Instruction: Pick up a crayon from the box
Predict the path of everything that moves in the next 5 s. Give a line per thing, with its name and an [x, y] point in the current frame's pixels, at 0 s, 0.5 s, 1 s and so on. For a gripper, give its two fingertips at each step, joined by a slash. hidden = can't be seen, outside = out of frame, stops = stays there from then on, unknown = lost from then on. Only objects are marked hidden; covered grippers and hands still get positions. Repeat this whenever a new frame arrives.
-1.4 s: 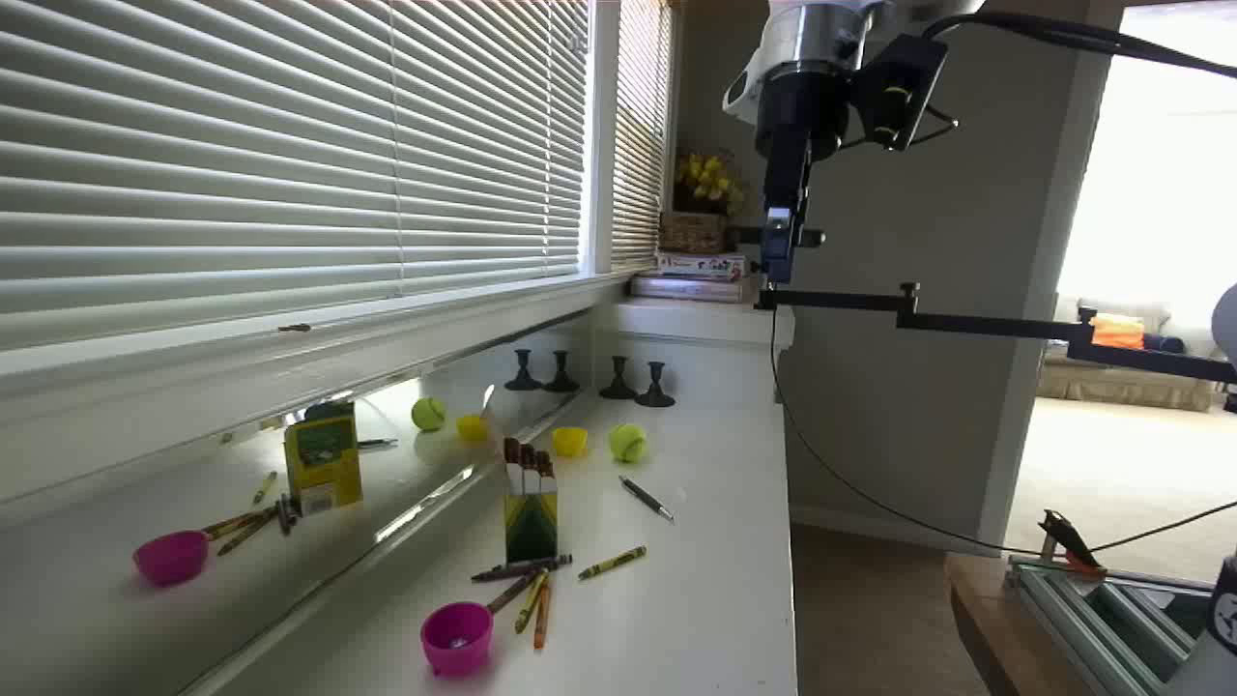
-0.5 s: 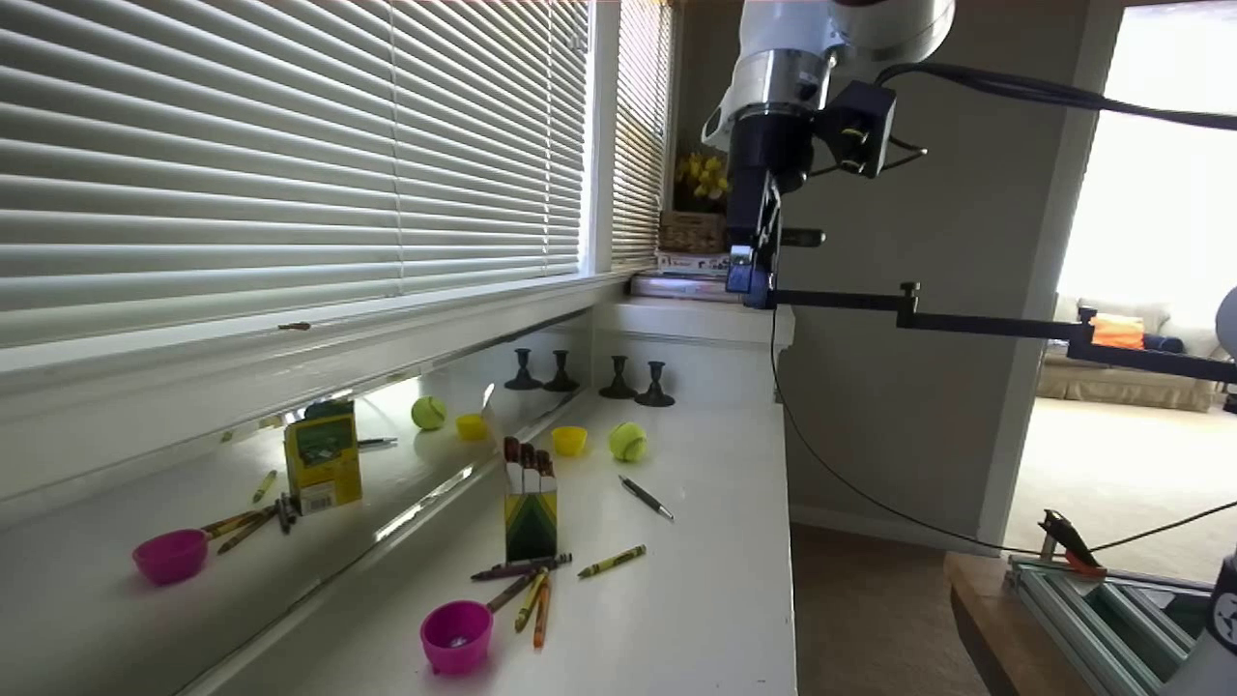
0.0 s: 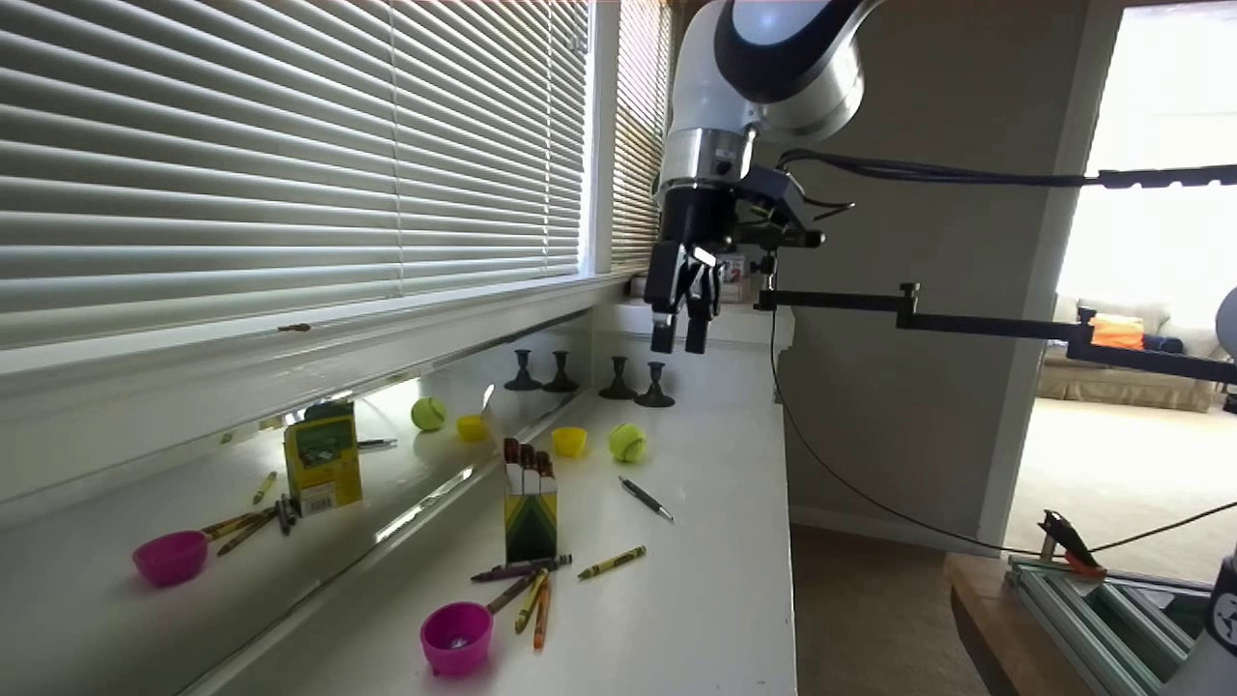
gripper: [695, 352]/[664, 352] [609, 364]/[578, 374] [596, 381]/[568, 394] [592, 393]/[564, 408] [566, 407]/[537, 425] [551, 427]/[537, 436] [539, 436]/[525, 445] [526, 441]/[521, 444] [535, 439]/[535, 440] stops

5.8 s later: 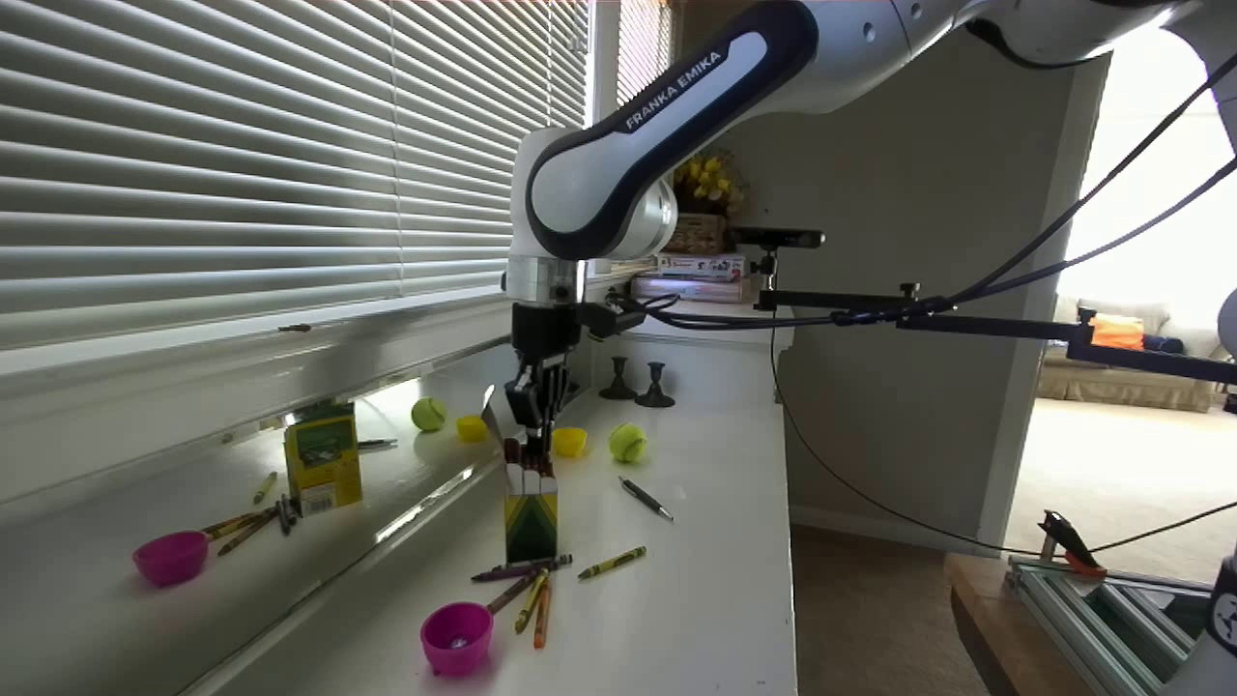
gripper: [542, 449]/[538, 453] [539, 448]/[534, 452] [536, 449]/[532, 452] [535, 450]/[531, 453] [536, 451]/[532, 454] [534, 453]/[531, 456] [536, 451]/[528, 458] [532, 454]/[531, 455] [527, 447]/[526, 448] [528, 400]/[527, 401] [547, 411]/[547, 412]

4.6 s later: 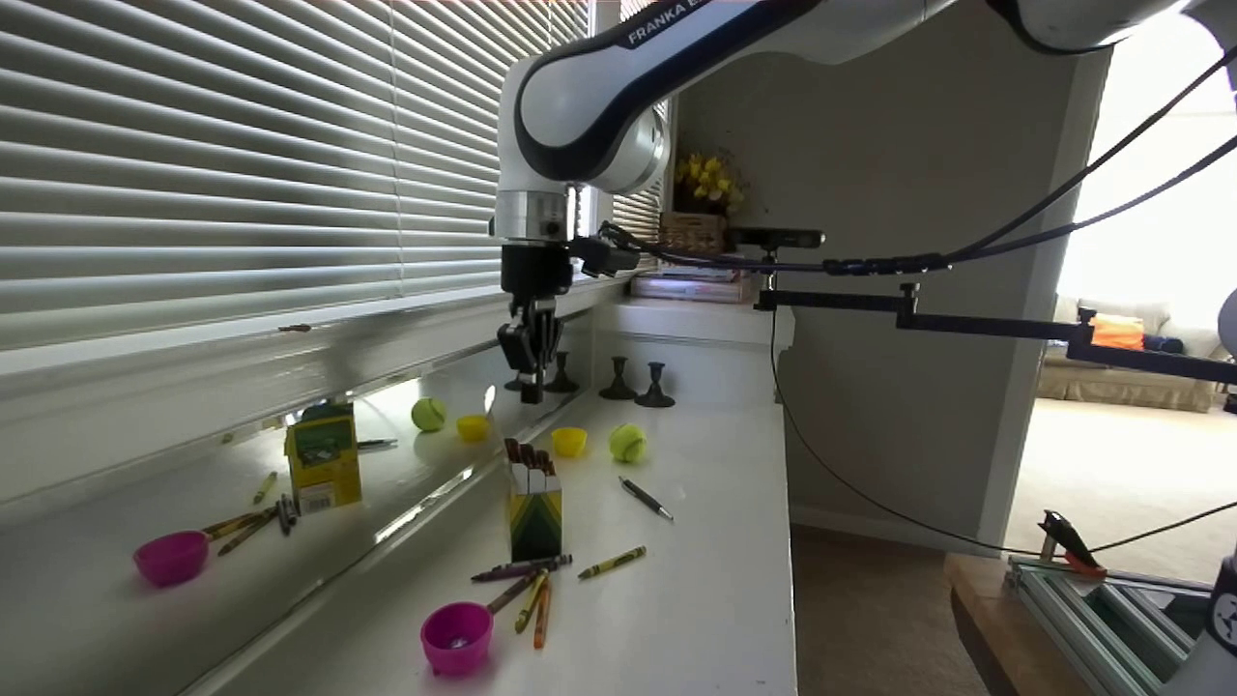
gripper: [533, 401]/[532, 401] [549, 412]/[548, 413] [549, 423]/[539, 432] [536, 430]/[523, 442] [527, 439]/[523, 442] stops

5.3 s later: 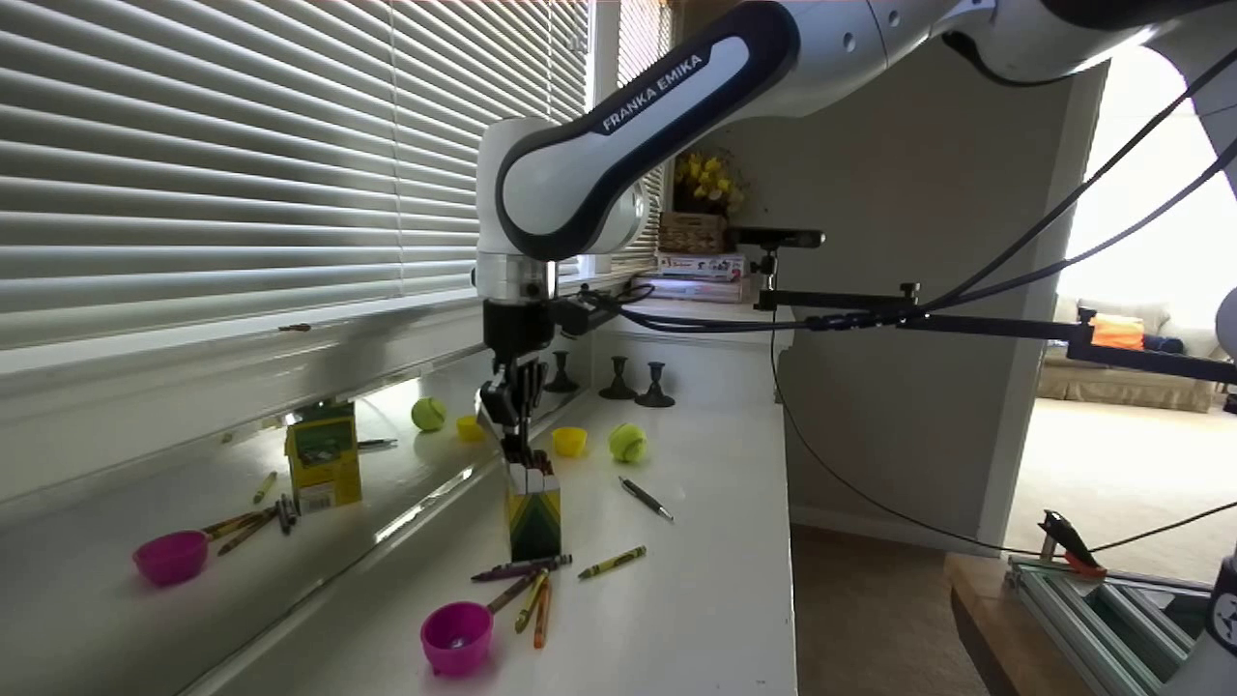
orange crayon: hidden hidden hidden [519, 420] [564, 374] [622, 422] [638, 626] stops
gripper: [519, 446]/[515, 450] [518, 447]/[517, 448] [512, 434]/[511, 435] [523, 387]/[522, 388] [562, 330]/[562, 330] [627, 357]/[627, 358] [663, 456]/[664, 457] [647, 491]/[648, 492] [591, 497]/[592, 499] [565, 490]/[565, 515] [550, 428]/[537, 474]

